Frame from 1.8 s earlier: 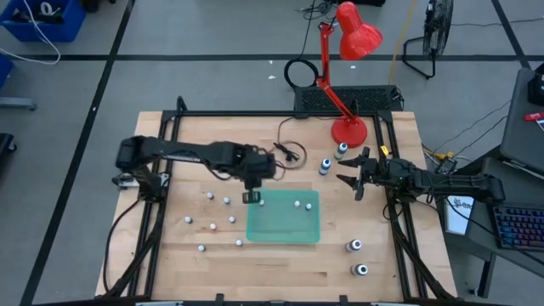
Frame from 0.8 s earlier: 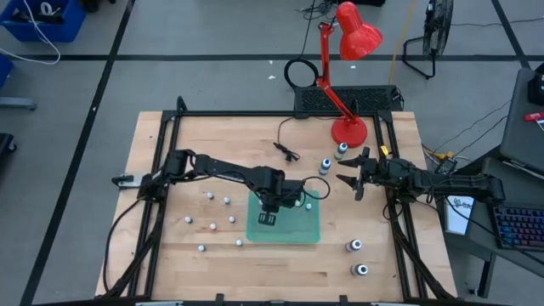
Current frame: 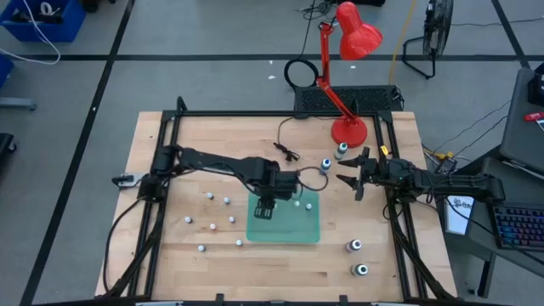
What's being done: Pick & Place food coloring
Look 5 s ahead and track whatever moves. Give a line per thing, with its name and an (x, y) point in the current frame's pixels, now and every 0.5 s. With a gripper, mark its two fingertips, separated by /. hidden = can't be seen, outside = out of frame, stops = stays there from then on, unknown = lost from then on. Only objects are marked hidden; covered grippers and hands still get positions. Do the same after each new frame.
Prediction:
robot's left gripper: (271, 193)/(270, 202) (257, 187)/(257, 195) (237, 188)/(238, 194) (226, 196)/(228, 201) (213, 187)/(217, 192) (208, 190)/(215, 198) (207, 189)/(214, 198) (206, 192)/(213, 200) (206, 191)/(213, 199) (208, 194)/(210, 196) (222, 182)/(223, 185)

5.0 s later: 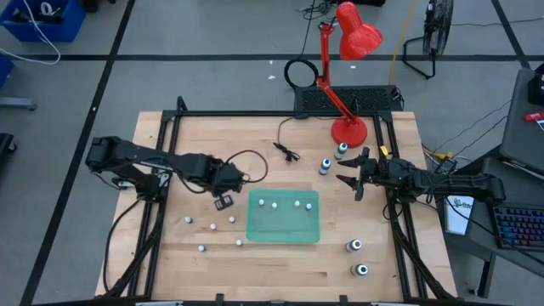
robot's left gripper: (222, 182)/(223, 185) (266, 192)/(266, 195) (285, 196)/(284, 199) (286, 198)/(285, 201) (286, 202)/(285, 205) (285, 194)/(283, 204) (237, 187)/(237, 196) (226, 188)/(229, 196) (224, 194)/(227, 202) stops

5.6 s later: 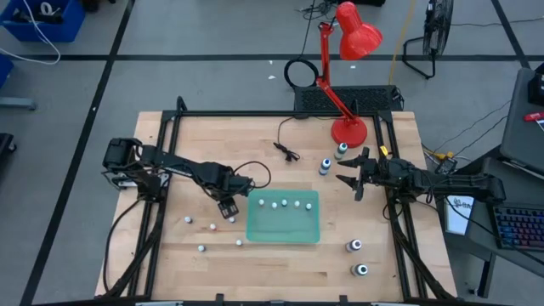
robot's left gripper: (222, 195)/(226, 203) (222, 194)/(226, 203) (225, 192)/(229, 201) (226, 195)/(229, 203) (226, 195)/(229, 204) (225, 195)/(229, 204) (225, 195)/(229, 204) (227, 195)/(230, 204) (225, 196)/(229, 204) (227, 198)/(228, 201) (250, 191)/(250, 195)

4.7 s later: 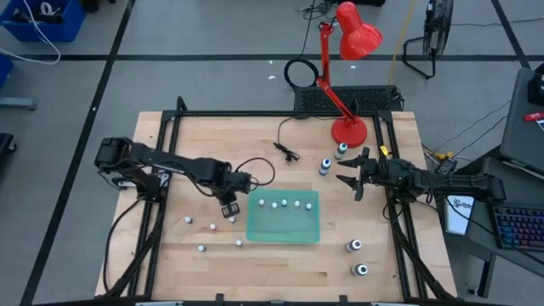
robot's left gripper: (230, 195)/(231, 198) (255, 199)/(255, 202) (257, 212)/(257, 216) (258, 206)/(259, 219) (236, 197)/(240, 213) (232, 211)/(238, 223) (229, 210)/(235, 220) (229, 213)/(233, 221) (231, 214)/(233, 218) (241, 210)/(242, 213) (265, 203)/(265, 206)

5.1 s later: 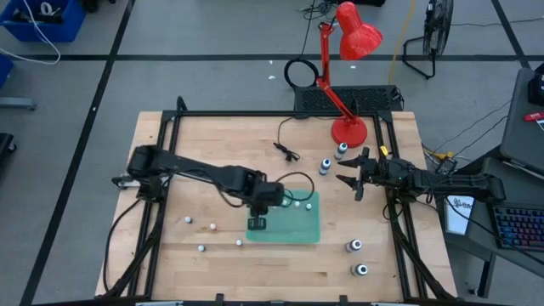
robot's left gripper: (266, 205)/(266, 209) (266, 213)/(266, 216) (264, 204)/(264, 215) (224, 192)/(231, 202) (195, 207)/(205, 212) (185, 216)/(196, 220) (181, 218)/(192, 221) (182, 218)/(193, 221) (184, 218)/(192, 220) (195, 217)/(197, 218) (231, 197)/(233, 199)

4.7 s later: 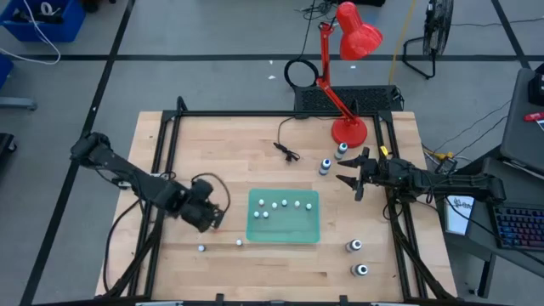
white-capped food coloring bottle: hidden hidden (286, 224) (287, 236) stops
robot's left gripper: (211, 207)/(213, 209) (250, 197)/(251, 199) (263, 207)/(263, 208) (260, 208)/(260, 208) (224, 211)/(228, 215) (207, 220)/(216, 226) (208, 223)/(218, 229) (208, 224)/(216, 229) (212, 224)/(214, 225) (219, 222)/(221, 224) (237, 206)/(238, 208)

